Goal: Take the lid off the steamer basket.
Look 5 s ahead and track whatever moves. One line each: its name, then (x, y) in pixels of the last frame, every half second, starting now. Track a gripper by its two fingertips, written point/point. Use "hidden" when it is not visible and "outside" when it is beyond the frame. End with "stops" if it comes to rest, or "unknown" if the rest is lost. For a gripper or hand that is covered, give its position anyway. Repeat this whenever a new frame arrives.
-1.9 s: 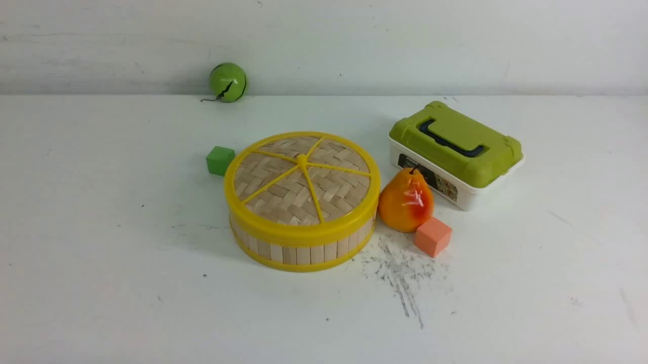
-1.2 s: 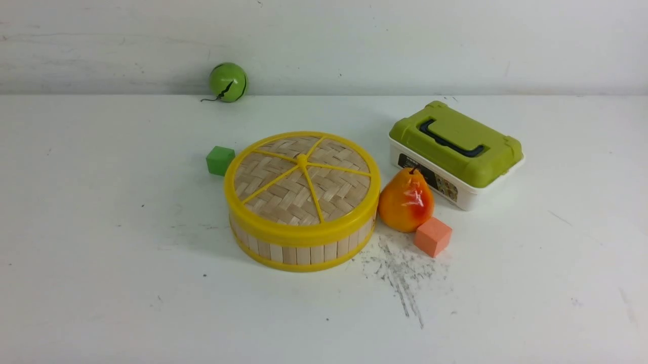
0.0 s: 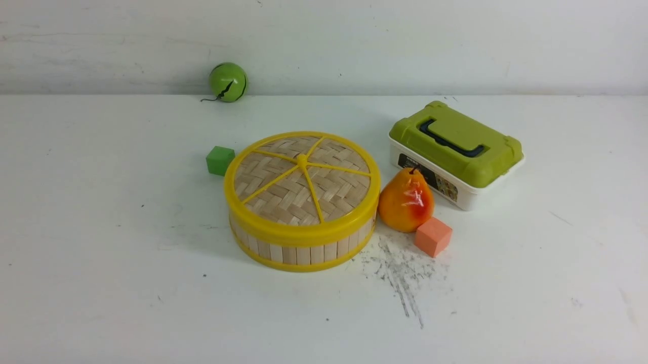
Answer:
yellow-rimmed woven steamer lid: (303, 185) (303, 185) (303, 185) (303, 185) (303, 185) (303, 185) (303, 185) (303, 185) (300, 167) (294, 122) (141, 158)
robot's left gripper: outside outside outside outside outside (187, 252)/(187, 252) (311, 163)/(311, 163) (291, 134)/(321, 143) (296, 155)/(316, 162) (289, 88)/(298, 91) (67, 18)/(80, 20)

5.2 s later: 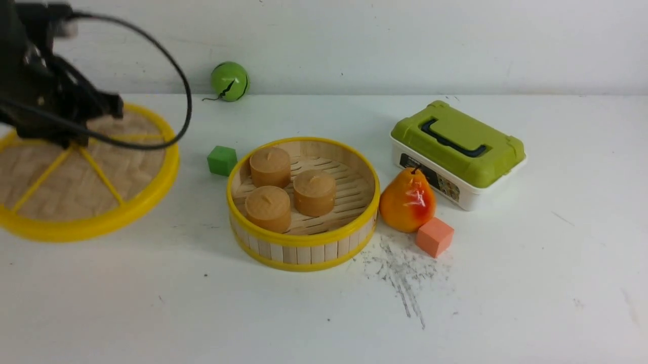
yellow-rimmed woven steamer lid: (80, 172) (145, 234) stops
robot's left gripper: (71, 138)/(83, 138) (137, 210)/(147, 209) (127, 137)/(142, 134) (6, 50)/(6, 50) outside outside outside outside stops

